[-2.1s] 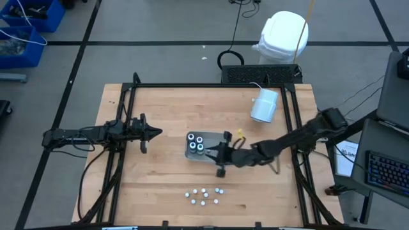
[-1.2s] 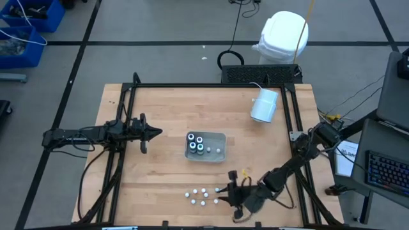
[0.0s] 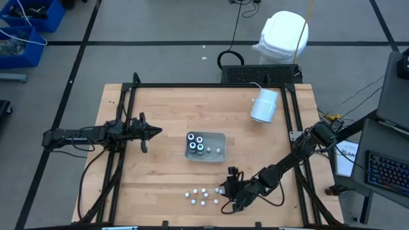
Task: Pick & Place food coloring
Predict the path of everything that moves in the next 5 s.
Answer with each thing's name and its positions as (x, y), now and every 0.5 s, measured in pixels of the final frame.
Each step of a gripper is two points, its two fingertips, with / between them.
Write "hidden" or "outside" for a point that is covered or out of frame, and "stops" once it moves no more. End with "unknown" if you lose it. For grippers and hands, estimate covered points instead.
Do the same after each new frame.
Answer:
small white-capped food coloring bottle: (221, 192) (221, 192) (220, 190) (220, 190) (221, 191) (218, 172) (215, 153) (210, 142) (201, 144) stops
robot's right gripper: (221, 194)/(220, 187) (221, 196)/(221, 188) (220, 193)/(220, 186) (220, 192)/(220, 187) (221, 193)/(220, 190) (219, 192)/(219, 191) (216, 167)/(216, 165) (212, 138)/(213, 137) stops

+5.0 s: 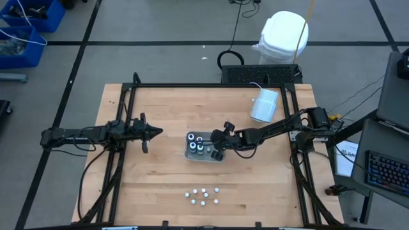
small white-capped food coloring bottle: (203, 142) (209, 141) (211, 141) (214, 142) stops
robot's right gripper: (212, 140)/(213, 138) (214, 139)/(215, 137) (212, 140)/(214, 137) (211, 137)/(212, 134) (215, 173)/(215, 168) (219, 190)/(218, 186) (218, 186)/(217, 182) (214, 194)/(213, 188) (215, 194)/(213, 187) stops

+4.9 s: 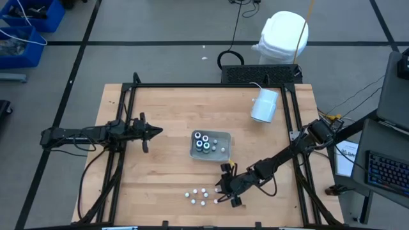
small white-capped food coloring bottle: (217, 190) (217, 190) (216, 189) (215, 189) (215, 189) (216, 189) (213, 187) (215, 172) (218, 156) (220, 141) (217, 142)
robot's right gripper: (217, 192)/(216, 186) (216, 193)/(215, 187) (216, 192)/(214, 186) (215, 193)/(214, 187) (215, 193)/(213, 187) (215, 192)/(214, 188) (212, 189)/(212, 187) (212, 167)/(212, 165) (214, 140)/(215, 139) (219, 139)/(220, 137) (216, 141)/(217, 139)

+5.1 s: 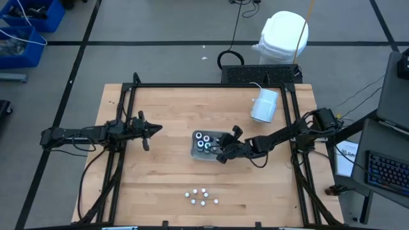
robot's left gripper: (163, 126)/(163, 127) (163, 126)/(163, 127) (163, 127)/(163, 127) (163, 127)/(163, 128) (163, 127)/(163, 128) (163, 128)/(163, 128) (163, 128)/(163, 128) (163, 128)/(163, 128) (164, 130)/(164, 131) (164, 153)/(163, 154) (172, 178)/(172, 179)
robot's right gripper: (217, 140)/(218, 139) (217, 141)/(217, 140) (219, 141)/(220, 140) (220, 142)/(221, 140) (219, 141)/(221, 138) (218, 159)/(218, 158) (228, 171)/(228, 171) (228, 182)/(228, 181) (230, 173)/(230, 173) (233, 167)/(233, 167) (233, 167)/(233, 167)

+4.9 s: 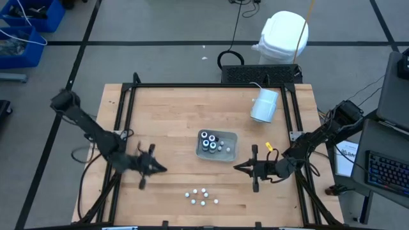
robot's left gripper: (169, 171)/(168, 172) (185, 187)/(185, 188) (195, 188)/(195, 189) (189, 191)/(189, 195) (190, 192)/(188, 202) stops

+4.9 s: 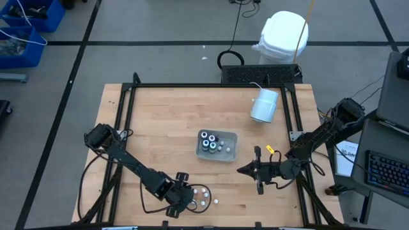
robot's left gripper: (189, 193)/(186, 203) (189, 195)/(187, 201) (189, 195)/(187, 200) (187, 199)/(187, 200) (190, 202)/(190, 202) (184, 190)/(182, 196) (190, 194)/(184, 204) (189, 193)/(186, 198) (185, 191)/(184, 193) (195, 180)/(194, 182) (205, 170)/(204, 173)
robot's right gripper: (237, 171)/(237, 171) (237, 171)/(237, 171) (237, 171)/(237, 171) (237, 171)/(237, 171) (237, 171)/(237, 171) (237, 171)/(237, 171) (237, 171)/(237, 171) (237, 171)/(237, 171) (237, 171)/(237, 171) (230, 166)/(230, 165) (213, 178)/(213, 172)

